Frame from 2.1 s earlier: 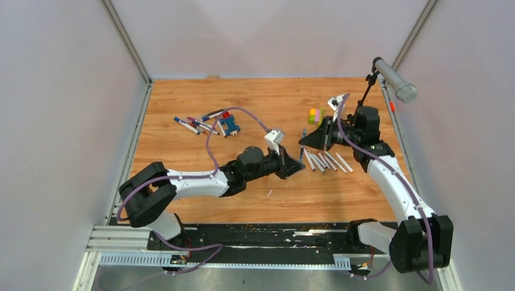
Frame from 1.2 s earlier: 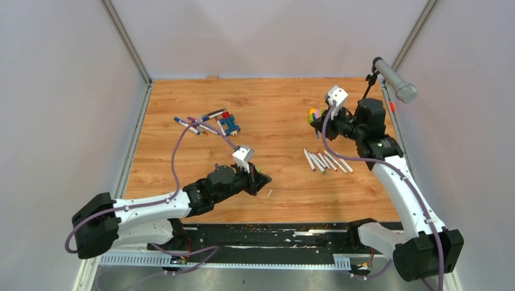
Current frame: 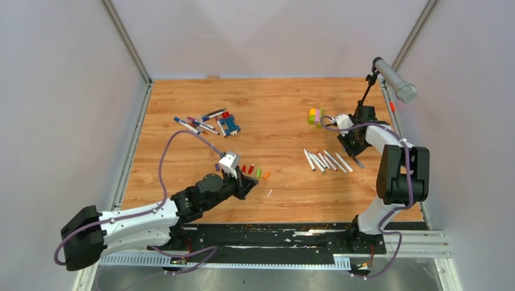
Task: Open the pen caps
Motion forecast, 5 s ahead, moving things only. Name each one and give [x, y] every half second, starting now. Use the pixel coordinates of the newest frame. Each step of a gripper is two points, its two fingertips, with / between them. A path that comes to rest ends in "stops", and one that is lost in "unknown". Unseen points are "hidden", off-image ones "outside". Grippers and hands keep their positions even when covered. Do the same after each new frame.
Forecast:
robot's left gripper: [257, 180]/[257, 180] [265, 181]/[265, 181] [274, 177]/[274, 177] [277, 178]/[279, 179] [272, 171]/[282, 176] [220, 137]/[240, 136] [190, 126]/[202, 118] [187, 127]/[195, 122] [188, 132]/[193, 129] [188, 133]/[190, 131] [183, 134]/[183, 134]
robot's right gripper: [350, 155]/[353, 153] [343, 152]/[348, 149] [321, 169]/[328, 160] [322, 166]/[329, 157] stops

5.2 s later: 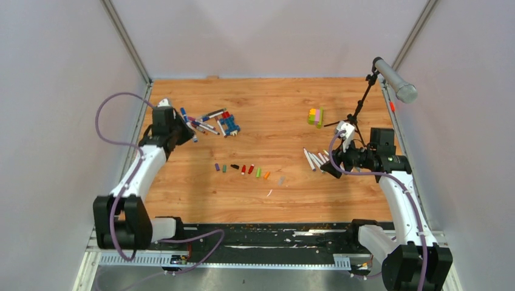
white and blue marker: [188, 125] [241, 138] [272, 146] [288, 150] [295, 152] [298, 155] [297, 161] [296, 164] [294, 165] [287, 169] [298, 164]
blue marker cap: [183, 112] [240, 121] [272, 129] [288, 133] [296, 135] [297, 139] [295, 145] [294, 148] [286, 138] [245, 84] [230, 118]
robot's left gripper: [193, 133]/[193, 133] [246, 148]/[246, 148] [276, 158]/[276, 158] [291, 161]/[291, 161] [299, 164]/[299, 164] [296, 161]/[303, 169] [277, 142]/[288, 150] [293, 144]/[299, 147] [295, 141]/[295, 141] [240, 70]/[240, 70] [229, 118]/[229, 118]
robot's right gripper: [320, 167]/[328, 157] [312, 171]/[316, 159] [296, 159]/[298, 147] [294, 162]/[296, 150] [292, 158]/[294, 150] [292, 157]/[292, 156] [292, 165]/[292, 163] [291, 167]/[291, 165] [288, 166]/[288, 164] [281, 174]/[281, 172] [294, 166]/[295, 163]

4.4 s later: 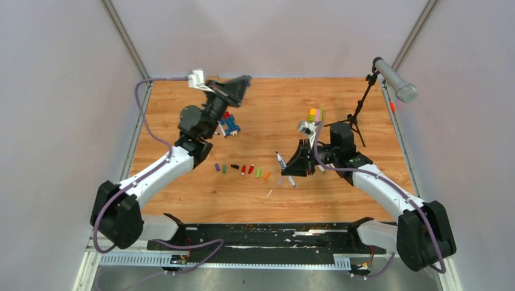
white and blue marker: [286, 170] [294, 166] [316, 156] [330, 154] [336, 156] [336, 156] [336, 156] [336, 156] [336, 155] [342, 157] [350, 158]
blue marker cap: [248, 80] [229, 112] [239, 156] [265, 174] [293, 186] [289, 183] hidden hidden hidden hidden hidden
robot's left gripper: [251, 78]/[251, 78] [228, 108]/[228, 108] [238, 154]/[238, 154] [279, 176]/[279, 176] [297, 186]/[297, 186] [290, 181]/[292, 181] [284, 181]/[286, 181] [278, 181]/[281, 182] [277, 182]/[282, 183] [274, 173]/[285, 177] [241, 167]/[261, 175]
robot's right gripper: [281, 171]/[281, 169] [290, 169]/[291, 167] [313, 157]/[314, 155] [330, 153]/[332, 152] [332, 154]/[334, 152] [332, 154]/[334, 152] [332, 154]/[334, 152] [331, 154]/[333, 152] [331, 155]/[333, 153] [339, 153]/[341, 151] [356, 159]/[359, 157]

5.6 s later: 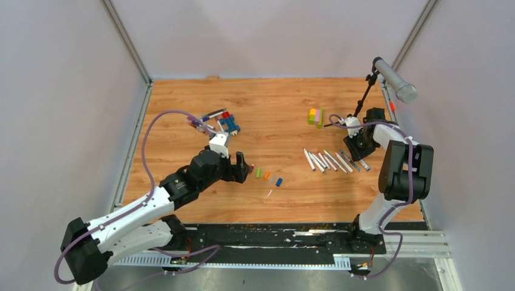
red pen: [197, 127] [197, 127] [197, 127] [197, 127] [197, 127] [196, 127] [195, 127] [192, 131] [204, 132] [252, 135] [276, 143]
translucent pen cap: [189, 121] hidden hidden hidden hidden hidden hidden hidden [198, 121] [249, 118] [275, 126]
robot's left gripper: [230, 162]/[250, 167] [211, 151]/[231, 150] [199, 137]/[218, 130] [188, 128]/[205, 119] [193, 128]/[201, 125] [196, 130]/[201, 127] [197, 131]/[199, 130] [192, 138]/[192, 138] [205, 137]/[205, 137] [254, 144]/[254, 144] [280, 154]/[280, 154]
robot's right gripper: [354, 160]/[359, 157] [344, 149]/[350, 145] [325, 160]/[330, 155] [326, 162]/[331, 156] [326, 162]/[330, 157] [326, 163]/[331, 157] [326, 163]/[330, 157] [326, 163]/[330, 157] [322, 162]/[326, 156] [310, 164]/[312, 153] [297, 159]/[296, 148]

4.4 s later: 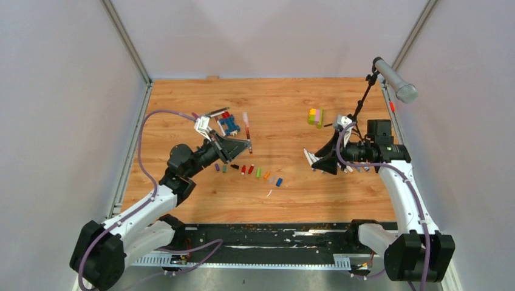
red pen: [248, 133] [272, 142] [288, 147] [292, 148] [294, 154] [293, 164] [293, 166] [293, 168] [294, 168] [294, 170] [292, 175]
translucent pen cap: [245, 117] [271, 125] [287, 131] [292, 132] [292, 138] [290, 150] [290, 153] [290, 153] [291, 154] [289, 145] [270, 91]
robot's left gripper: [249, 142]/[249, 142] [278, 154]/[278, 154] [291, 157]/[291, 157] [295, 158]/[295, 158] [284, 148]/[294, 158] [290, 143]/[294, 155] [294, 147]/[294, 156] [295, 149]/[295, 156] [296, 152]/[296, 157] [299, 150]/[299, 150] [269, 85]/[269, 85]
robot's right gripper: [312, 165]/[314, 155] [299, 158]/[299, 147] [293, 154]/[293, 148] [291, 151]/[291, 151] [292, 155]/[292, 155] [291, 169]/[291, 169] [291, 170]/[290, 169] [291, 171]/[291, 171] [291, 172]/[291, 171] [291, 172]/[291, 171] [287, 175]/[286, 174]

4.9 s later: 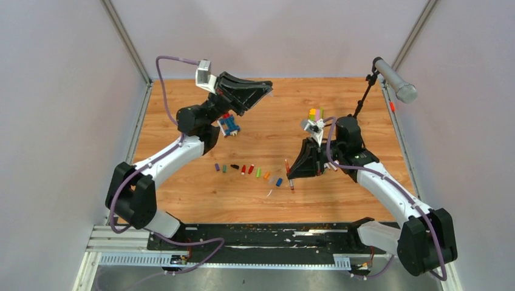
red pen: [290, 174] [304, 180] [318, 185] [323, 189] [322, 191] stops
translucent pen cap: [270, 91] hidden hidden hidden hidden [213, 187] stops
robot's left gripper: [272, 85]/[272, 85] [244, 130]/[244, 130] [227, 171]/[227, 171] [216, 185]/[217, 185] [212, 186]/[215, 184] [205, 180]/[216, 175] [197, 153]/[217, 146] [200, 126]/[216, 117] [207, 134]/[215, 130] [208, 136]/[212, 134] [203, 138]/[204, 138]
robot's right gripper: [287, 175]/[286, 175] [299, 169]/[300, 168] [317, 184]/[317, 183] [320, 191]/[321, 189] [319, 194]/[322, 189] [319, 191]/[322, 186] [317, 187]/[320, 181] stops

